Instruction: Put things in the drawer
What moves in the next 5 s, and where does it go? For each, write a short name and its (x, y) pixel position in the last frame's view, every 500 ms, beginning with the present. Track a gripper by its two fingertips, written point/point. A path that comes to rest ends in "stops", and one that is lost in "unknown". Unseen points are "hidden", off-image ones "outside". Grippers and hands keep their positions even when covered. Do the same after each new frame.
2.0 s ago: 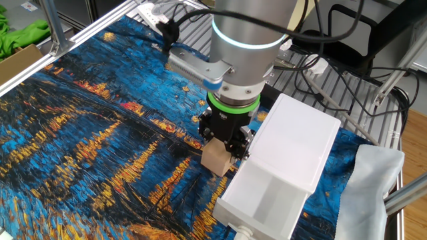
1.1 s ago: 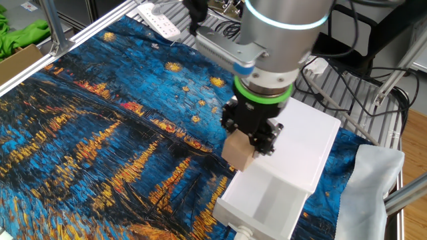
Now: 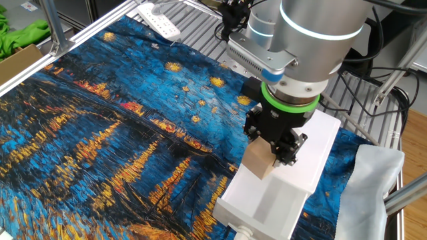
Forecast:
wooden block: (260, 158) (260, 158) (260, 158) (260, 159) (259, 163) (252, 172) (249, 177) (249, 182) (250, 187) stops
gripper: (276, 162)/(255, 146) (276, 163)/(256, 146) (276, 162)/(256, 145) (276, 162)/(255, 147) (275, 166)/(254, 151) (267, 177)/(246, 161) (265, 181)/(243, 166) (266, 187)/(243, 173) stops

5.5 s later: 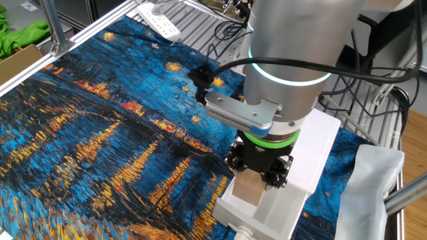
wooden block: (250, 186) (258, 189) (262, 195) (263, 203) (262, 207) (260, 208) (260, 209) stops
gripper: (266, 186)/(242, 175) (274, 191)/(250, 178) (279, 196)/(256, 181) (280, 204)/(256, 191) (279, 207)/(255, 194) (276, 209)/(252, 196) (275, 212)/(252, 198) (274, 214)/(251, 201) stops

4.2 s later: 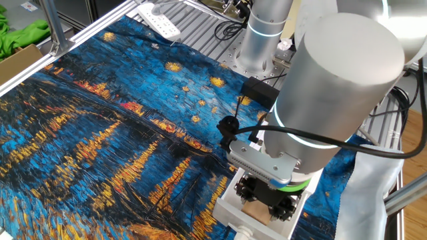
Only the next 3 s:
gripper: (271, 215)/(248, 202) (271, 216)/(249, 202) (275, 216)/(246, 198) (273, 210)/(246, 194) (267, 192)/(250, 182) (257, 179)/(241, 171) (240, 165)/(224, 158)

